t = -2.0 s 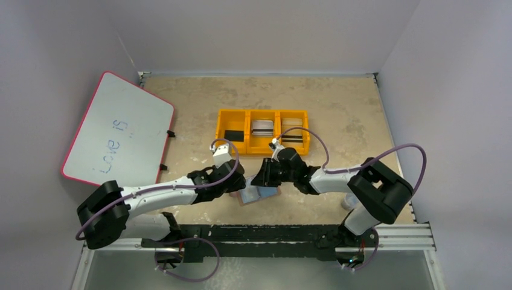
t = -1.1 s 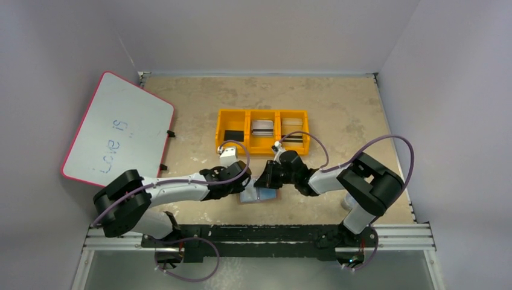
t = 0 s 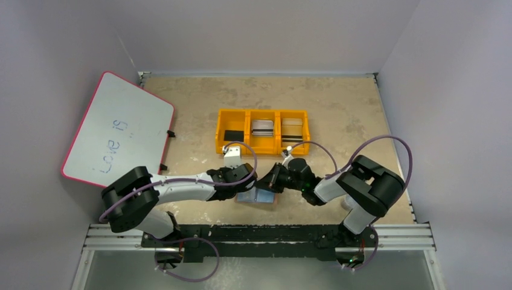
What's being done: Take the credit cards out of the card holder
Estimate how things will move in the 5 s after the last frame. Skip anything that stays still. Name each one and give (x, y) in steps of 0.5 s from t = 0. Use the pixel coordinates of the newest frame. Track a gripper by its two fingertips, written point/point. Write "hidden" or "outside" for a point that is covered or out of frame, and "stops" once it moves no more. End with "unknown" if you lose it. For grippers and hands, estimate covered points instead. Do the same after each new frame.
robot's right gripper: (254, 184)/(254, 184) (258, 189)/(258, 189) (259, 190)/(259, 190) (259, 190)/(259, 190) (257, 186)/(260, 188) (255, 183)/(259, 187) (255, 184)/(260, 188) (256, 186)/(258, 189) (259, 190)/(259, 190) (264, 190)/(264, 190) (261, 187)/(261, 187)

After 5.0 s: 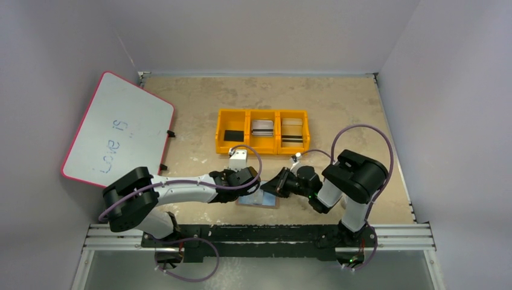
silver credit card with magnetic stripe: (256, 193) (260, 192) (265, 189) (282, 161) (273, 137) hidden hidden hidden hidden hidden hidden
robot's left gripper: (240, 186)/(242, 186) (240, 186)/(242, 186) (239, 186)/(242, 186) (233, 174)/(245, 173) (205, 164)/(224, 160) (182, 158)/(204, 152) (175, 157)/(198, 152) (168, 156)/(191, 149) (163, 157)/(186, 148) stops
robot's right gripper: (261, 187)/(262, 187) (261, 185)/(261, 185) (270, 181)/(270, 181) (289, 158)/(289, 158) (277, 140)/(277, 140) (264, 122)/(264, 122) (255, 117)/(255, 117) stops

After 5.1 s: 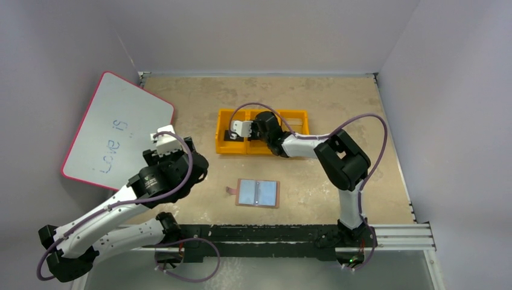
robot's left gripper: (163, 157)/(187, 148) (164, 157)/(188, 149) (167, 157)/(191, 149) (200, 164)/(222, 159) (209, 182)/(227, 178) (223, 190)/(231, 188) (225, 190)/(227, 190) (222, 190)/(223, 190) (230, 179)/(239, 177) (238, 190)/(247, 189) (244, 189)/(252, 188)
robot's right gripper: (256, 121)/(256, 119) (254, 117)/(255, 111) (264, 121)/(286, 105) (253, 180)/(265, 179) (240, 197)/(252, 197) (242, 193)/(254, 193) (246, 191)/(249, 191) (254, 189)/(254, 189) (258, 190)/(258, 190) (258, 190)/(258, 190) (254, 189)/(254, 189)

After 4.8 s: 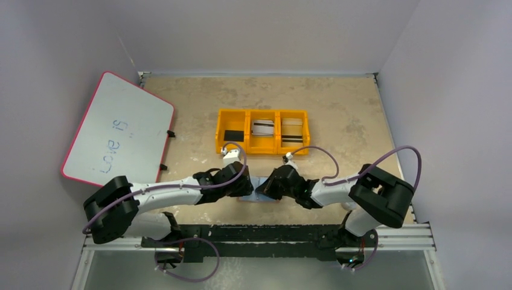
robot's left gripper: (244, 189)/(252, 188) (241, 190)/(249, 189) (238, 190)/(245, 190) (243, 187)/(244, 187) (247, 187)/(251, 187) (244, 184)/(250, 183) (237, 183)/(244, 183) (241, 185)/(249, 185) (239, 188)/(247, 187) (245, 188)/(253, 188) (256, 189)/(263, 188)
robot's right gripper: (256, 190)/(256, 190) (253, 189)/(253, 189) (252, 188)/(252, 188) (251, 188)/(251, 188) (251, 187)/(251, 188) (252, 187)/(253, 187) (251, 182)/(255, 184) (260, 177)/(264, 179) (263, 179)/(268, 181) (263, 182)/(267, 183) (262, 183)/(266, 185)

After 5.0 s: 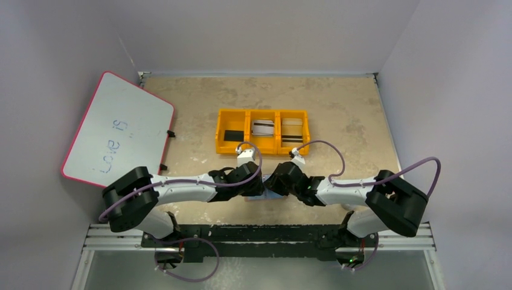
brown card holder with clear sleeves: (266, 187) (265, 187) (265, 187) (265, 188) (266, 189) (268, 189) (276, 189) (284, 190) (287, 190) stops
robot's left gripper: (256, 189)/(263, 188) (243, 178)/(251, 176) (221, 180)/(230, 177) (218, 182)/(227, 178) (219, 183)/(229, 180) (220, 184)/(230, 180) (220, 184)/(230, 181) (222, 182)/(232, 179) (226, 181)/(236, 179) (240, 177)/(250, 176) (247, 177)/(257, 177)
robot's right gripper: (263, 183)/(266, 185) (260, 183)/(268, 184) (246, 187)/(259, 187) (248, 188)/(260, 187) (249, 189)/(259, 189) (253, 188)/(262, 188) (259, 188)/(261, 188) (278, 183)/(283, 185) (291, 187)/(296, 191) (302, 191)/(308, 197) (284, 177)/(291, 181)

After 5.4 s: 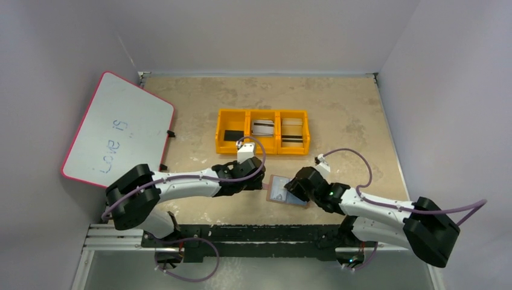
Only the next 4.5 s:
brown card holder with clear sleeves: (288, 191) (285, 190) (278, 189) (270, 188) stops
robot's left gripper: (250, 181)/(260, 181) (255, 185)/(258, 185) (248, 185)/(248, 185) (236, 184)/(240, 184) (237, 173)/(244, 172) (249, 178)/(255, 177) (251, 186)/(253, 186) stops
robot's right gripper: (285, 185)/(290, 189) (283, 186)/(285, 188) (277, 187)/(279, 188) (269, 183)/(271, 184) (274, 176)/(278, 178) (264, 184)/(267, 185) (262, 185)/(264, 186) (264, 186)/(264, 186) (270, 187)/(270, 187) (270, 186)/(272, 187)

